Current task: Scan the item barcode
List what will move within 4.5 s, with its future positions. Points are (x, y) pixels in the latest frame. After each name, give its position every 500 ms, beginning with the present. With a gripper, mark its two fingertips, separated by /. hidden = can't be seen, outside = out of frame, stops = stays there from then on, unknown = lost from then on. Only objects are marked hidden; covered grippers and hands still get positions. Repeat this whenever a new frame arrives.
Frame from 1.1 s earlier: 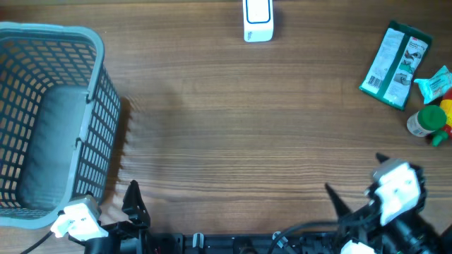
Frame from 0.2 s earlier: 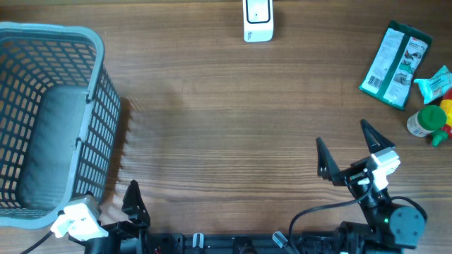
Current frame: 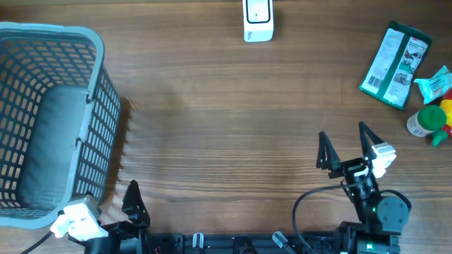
robot's left gripper: (93, 192)/(134, 182) (93, 192)/(134, 182) (93, 192)/(134, 182) (97, 172)/(140, 172) (133, 131)/(171, 141) (125, 135)/(162, 137) (122, 135)/(159, 135) (122, 135)/(159, 135) (119, 136)/(156, 134) (118, 136)/(155, 134)
robot's right gripper: (323, 132)/(359, 123) (333, 128)/(364, 131) (333, 128)/(365, 130) (333, 128)/(365, 130) (333, 128)/(365, 130) (333, 128)/(365, 130) (333, 128)/(365, 130) (332, 129)/(369, 129) stops

